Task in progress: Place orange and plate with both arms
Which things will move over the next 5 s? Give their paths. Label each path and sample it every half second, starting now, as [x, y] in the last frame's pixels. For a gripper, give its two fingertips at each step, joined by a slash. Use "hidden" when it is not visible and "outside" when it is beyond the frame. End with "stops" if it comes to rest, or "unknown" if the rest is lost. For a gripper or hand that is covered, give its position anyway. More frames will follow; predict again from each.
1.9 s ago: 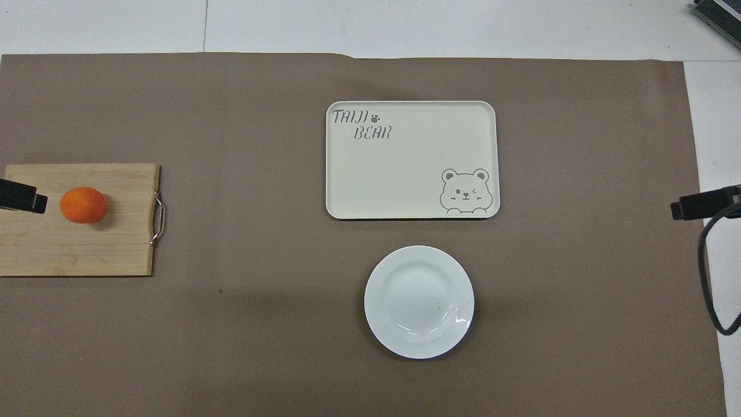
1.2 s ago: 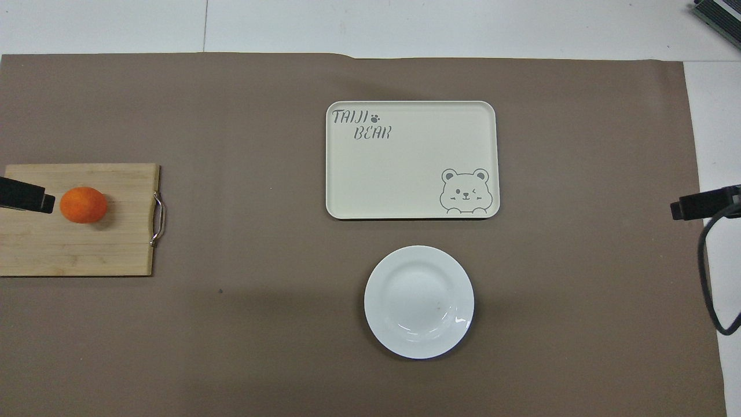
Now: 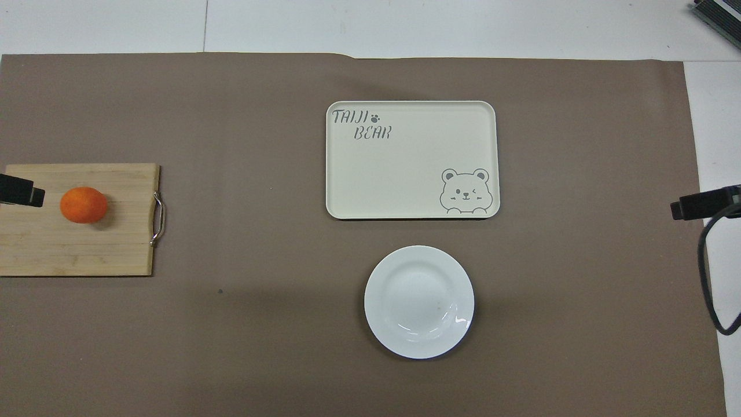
orange: [83, 205] [83, 205] [83, 205] [83, 205] [83, 205] [83, 204] [86, 194] [135, 175] [252, 190] hidden [417, 305]
robot's left gripper: [30, 200]/outside [29, 200]/outside outside [29, 187]/outside [83, 201]/[38, 197] [95, 210]/[53, 208] [91, 203]/[58, 200] [135, 176]/[101, 170] [265, 188]/[230, 182] [389, 256]/[354, 248] [438, 315]/[404, 303]

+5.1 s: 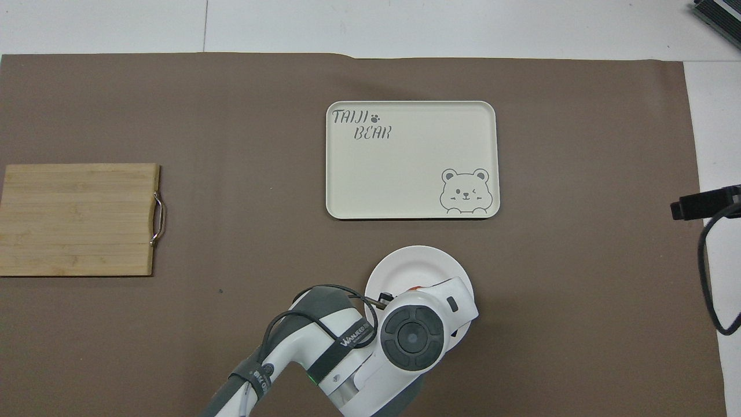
robot's left gripper: [438, 316]/[404, 304] [439, 314]/[398, 300] [405, 279]/[359, 268] [285, 192]/[236, 187] [175, 166]/[117, 155] [72, 184]/[5, 174] [49, 193]/outside stops
robot's right gripper: outside/[679, 211] outside/[679, 211] outside/[679, 212] outside/[681, 215] [717, 214]/[656, 221] [619, 222]/[578, 224] [562, 238]/[536, 244] [536, 257]/[517, 266] [521, 276]/[505, 289] [505, 289]/[491, 304] [485, 299]/[471, 313]

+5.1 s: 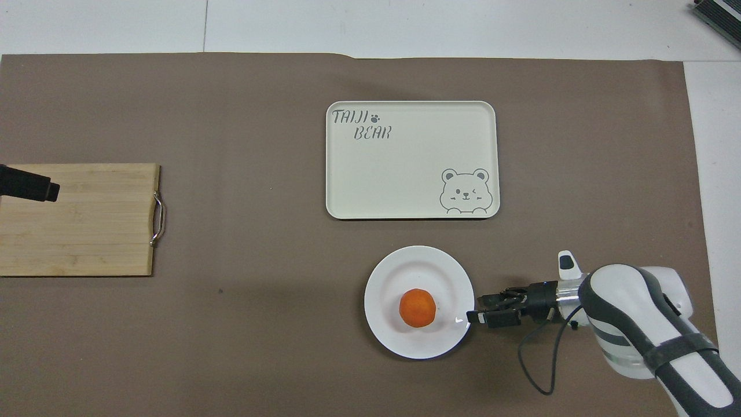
orange: [417, 307] [417, 307] [415, 313] [413, 335] [394, 326] [386, 295] [394, 249] [393, 189] [393, 130] [382, 138] [385, 156]
white plate: [419, 301] [419, 301] [417, 304] [414, 309] [409, 305] [408, 279] [415, 233] [412, 190] [407, 149] [402, 149] [405, 156]
robot's right gripper: [483, 300]/[469, 315] [471, 309]/[458, 323] [461, 315]/[459, 317] [460, 316]/[459, 316] [454, 318]/[454, 318] [458, 303]/[458, 303] [462, 256]/[461, 256] [462, 194]/[461, 193] [449, 164]/[448, 163] [441, 172]/[440, 171] [445, 177]/[444, 176]

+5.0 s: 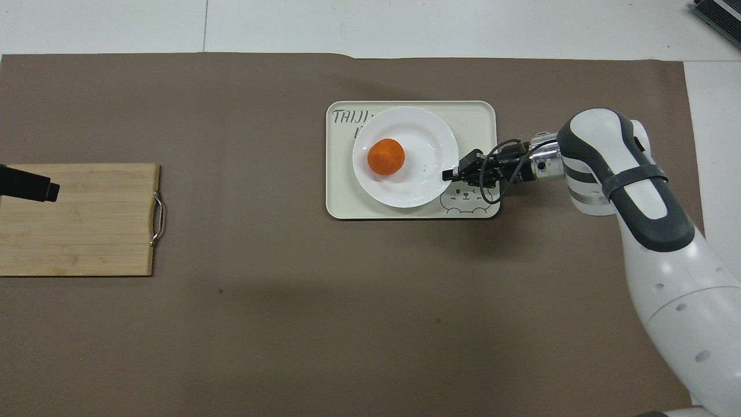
orange: [386, 156] [385, 158] [404, 177] [416, 180] [399, 176] stops
robot's left gripper: [45, 194]/outside [59, 203]/outside [61, 201]/outside [58, 201]/outside [55, 202]/outside stops
robot's right gripper: [445, 177]/[444, 176] [447, 178]/[444, 175] [473, 179]/[457, 165] [519, 161]/[489, 151] [581, 153]/[539, 153] [634, 169]/[585, 172] [693, 193]/[636, 196] [732, 228]/[669, 229] outside/[678, 228] outside/[695, 233] outside/[698, 227]

